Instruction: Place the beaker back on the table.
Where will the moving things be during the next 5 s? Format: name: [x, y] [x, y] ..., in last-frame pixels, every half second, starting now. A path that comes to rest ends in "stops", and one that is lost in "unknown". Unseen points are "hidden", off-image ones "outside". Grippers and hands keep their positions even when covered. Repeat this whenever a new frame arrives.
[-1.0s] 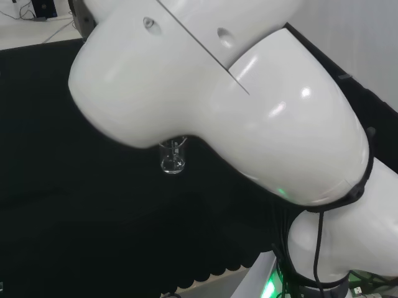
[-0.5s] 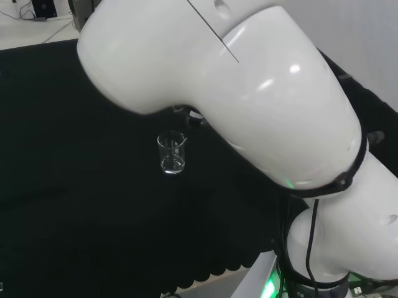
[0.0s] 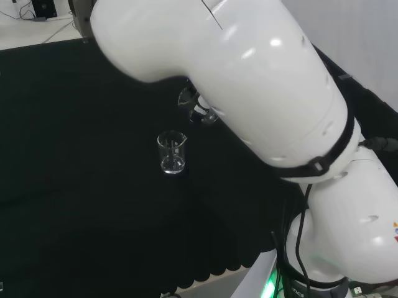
clear glass beaker: [198, 106] [195, 101] [190, 97] [186, 103] [181, 106] [180, 105] [179, 104] [179, 103] [178, 102] [180, 104] [180, 104]
robot's hand: [189, 109] [188, 101] [180, 98] [174, 104] [170, 107] [168, 105] [168, 104] [168, 105] [172, 101] [173, 99] [175, 91]

